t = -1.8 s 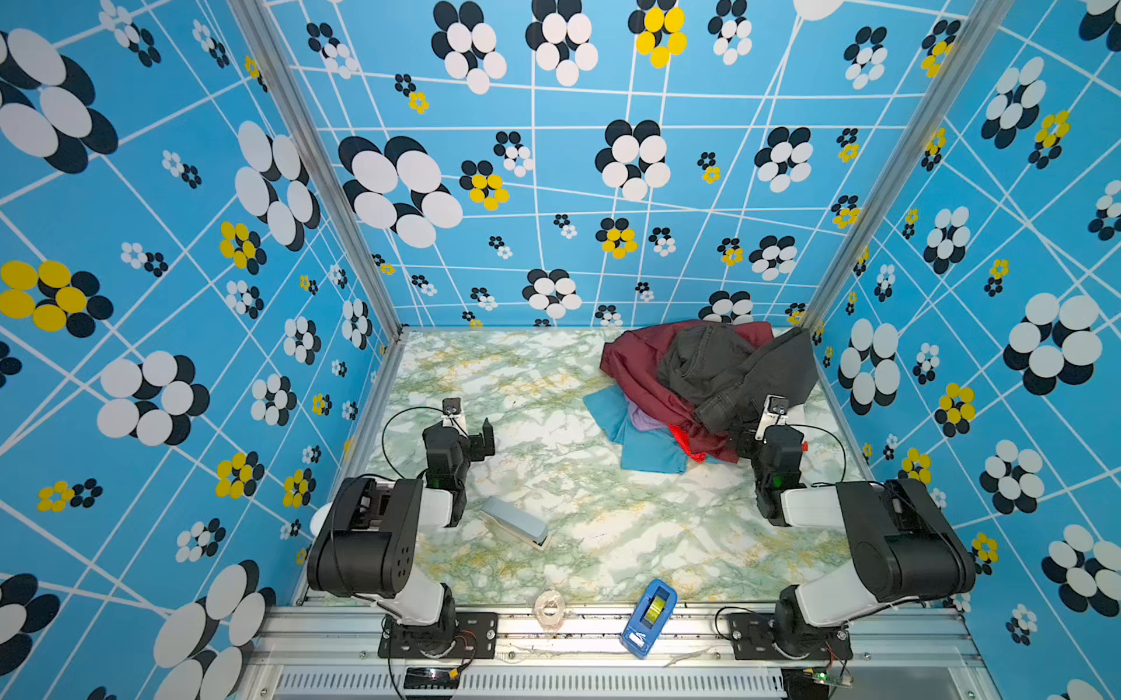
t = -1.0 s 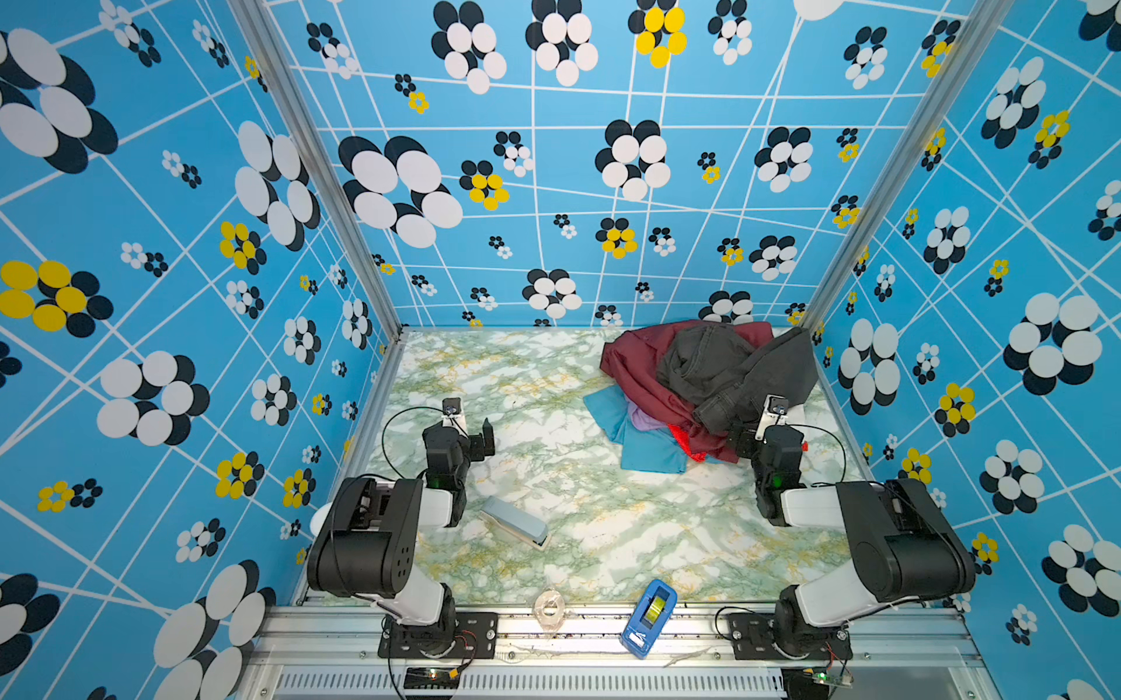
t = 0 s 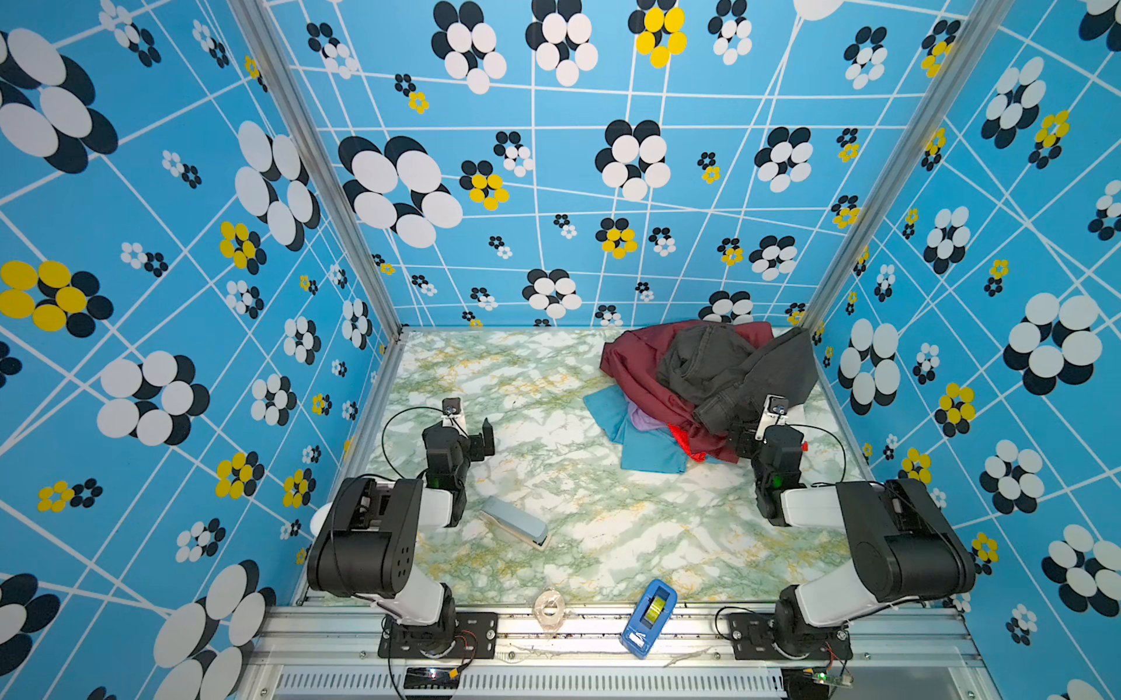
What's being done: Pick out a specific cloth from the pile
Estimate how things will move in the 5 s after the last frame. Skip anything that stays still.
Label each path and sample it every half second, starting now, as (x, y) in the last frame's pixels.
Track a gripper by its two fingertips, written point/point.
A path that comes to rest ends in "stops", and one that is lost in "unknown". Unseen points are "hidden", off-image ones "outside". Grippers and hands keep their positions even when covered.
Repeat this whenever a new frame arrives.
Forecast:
dark grey garment: (737, 371) (737, 371) (737, 371) (737, 371) (737, 371) (743, 376) (756, 388) (773, 418) (774, 428) stops
left gripper: (443, 420)/(487, 418) (438, 408)/(482, 406) (460, 405)/(508, 405) (482, 409)/(530, 410) (492, 414)/(538, 415) stops
right gripper: (736, 418)/(779, 418) (733, 411)/(776, 412) (711, 399)/(756, 401) (675, 378)/(717, 379) (653, 369)/(687, 368) (663, 374)/(683, 372) (685, 379)/(692, 378) (699, 395)/(706, 394) (694, 408)/(714, 405) (666, 389)/(702, 387) (626, 377)/(660, 374)

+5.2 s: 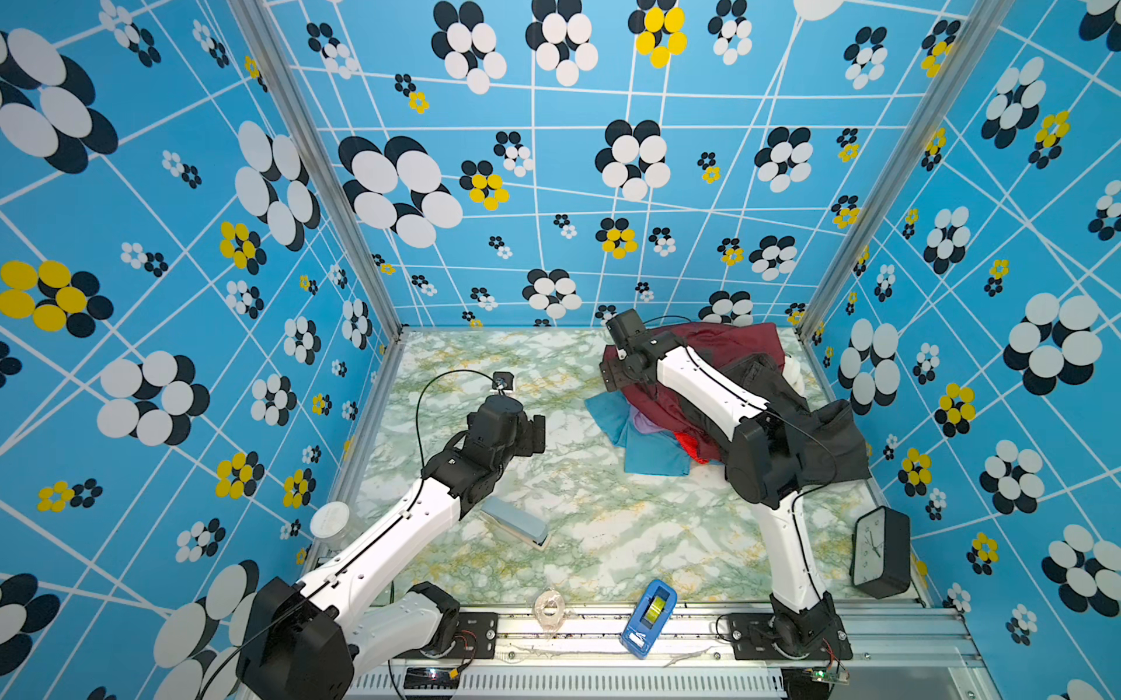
maroon shirt: (694, 385) (694, 385) (694, 382) (695, 373) (688, 354) (674, 320) (648, 314) (632, 309) (600, 337) (543, 402) (543, 422)
dark grey garment: (778, 429) (778, 429) (776, 428) (773, 427) (766, 432) (756, 455) stops
left gripper: (494, 416)/(541, 418) (492, 418)/(540, 420) (488, 419)/(535, 420) (480, 420)/(529, 420) (480, 420)/(529, 420) (478, 418)/(527, 418) (475, 418)/(524, 418) (463, 418)/(514, 417) (447, 424)/(500, 422) (434, 435)/(488, 433) (431, 436)/(485, 434)
right gripper: (606, 380)/(638, 374) (613, 389)/(631, 383) (625, 374)/(632, 371) (645, 337)/(652, 335) (654, 296)/(661, 294) (656, 239)/(663, 234) (648, 208)/(655, 203) (634, 181)/(641, 175) (567, 220)/(573, 215) (472, 319)/(476, 312) (461, 363)/(465, 356)

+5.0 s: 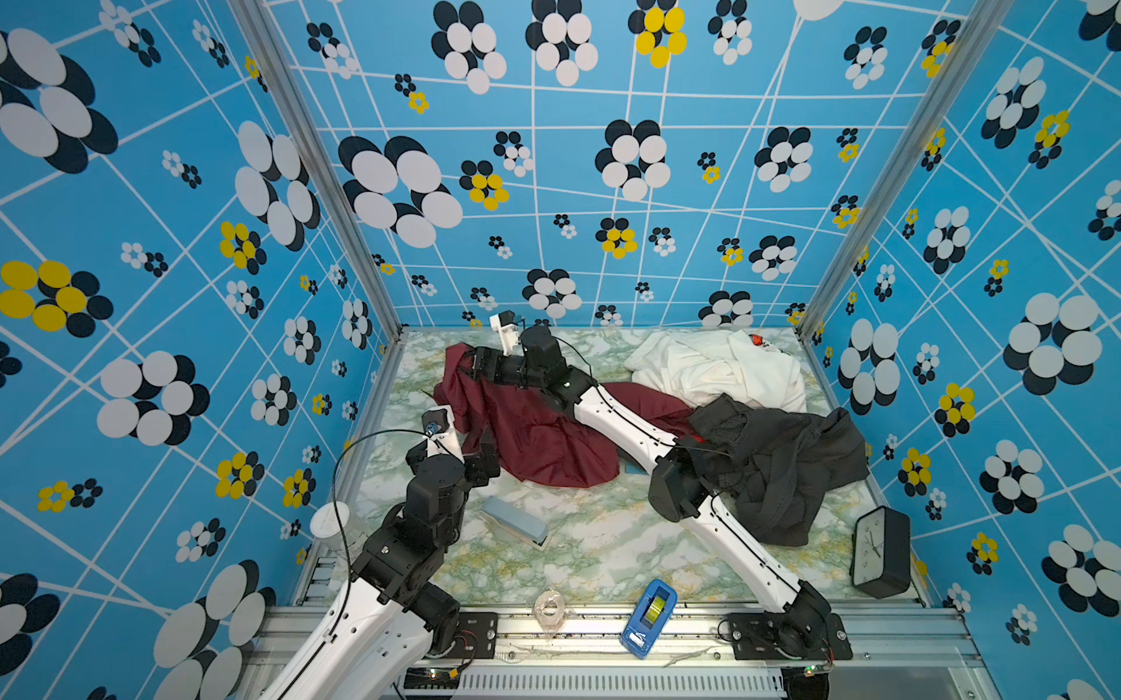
maroon shirt: (543, 423) (538, 422) (526, 423) (520, 423) stops
right gripper: (461, 366)/(464, 359) (492, 357)/(501, 343) (575, 396)/(580, 377) (624, 415)/(628, 393) (627, 410)/(633, 389) (631, 414)/(639, 394) (639, 422)/(645, 402) (642, 413)/(647, 400) (641, 402)/(644, 395) (630, 385)/(633, 378) (576, 351)/(579, 344)

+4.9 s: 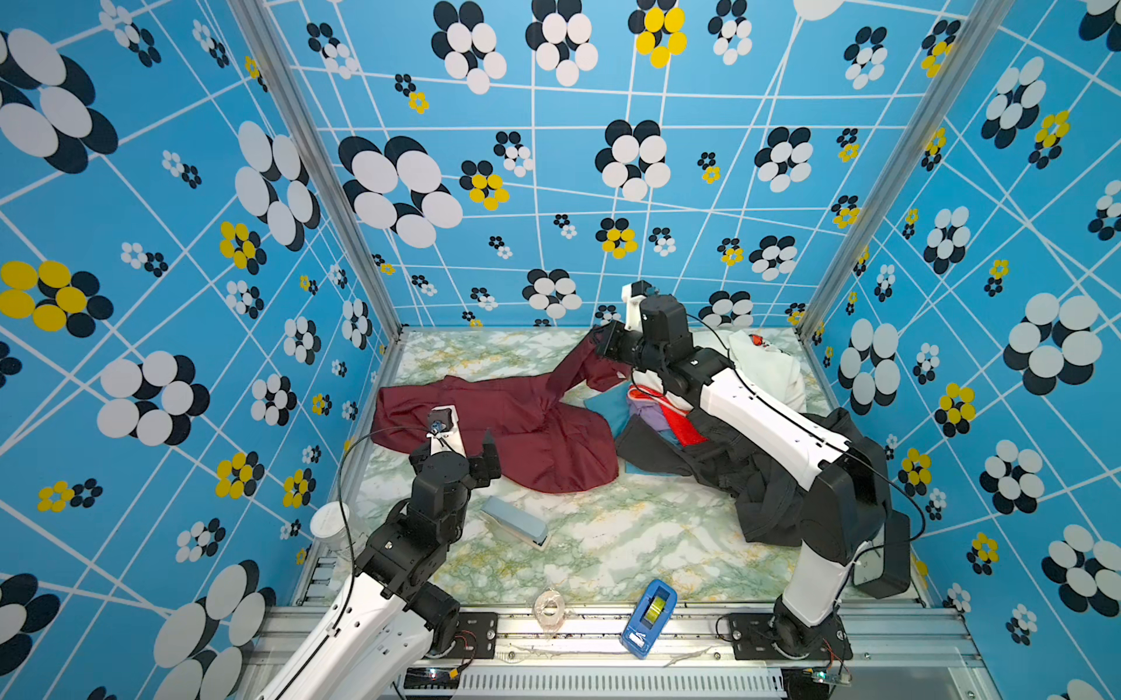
maroon shirt: (517, 418) (510, 427) (504, 430) (504, 430) (504, 430) (504, 430) (504, 430) (501, 429) (501, 429) (492, 422) (500, 429)
right gripper: (592, 345)/(595, 338) (510, 378)/(513, 371) (497, 425)/(501, 418) (491, 433)/(502, 418) (509, 430)/(520, 410) (562, 441)/(569, 418) (579, 453)/(584, 428) (580, 448)/(580, 432) (585, 443)/(583, 434) (580, 397)/(582, 389) (572, 409)/(573, 385)

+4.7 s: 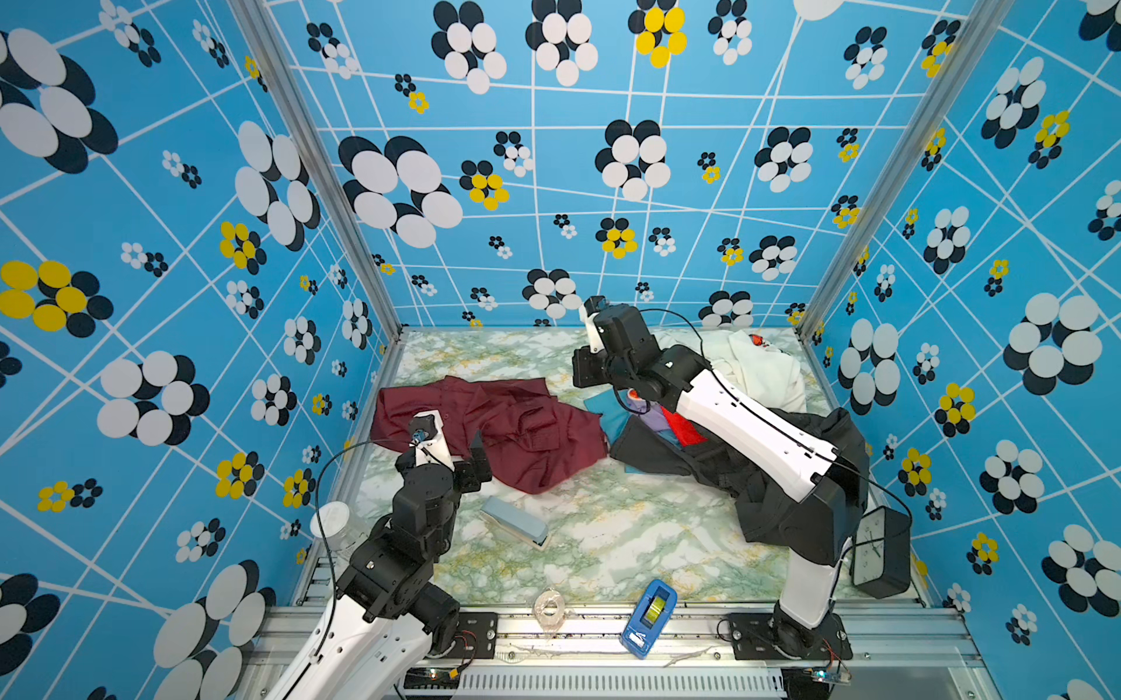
right gripper: (576, 383)/(580, 359) (571, 422)/(569, 398) (570, 448)/(567, 427) (576, 458)/(574, 447) (586, 411)/(584, 402) (536, 410)/(540, 398) (483, 412)/(491, 398) (463, 408)/(478, 392) (567, 406)/(594, 395) (716, 424)/(763, 426) (737, 432)/(782, 433)

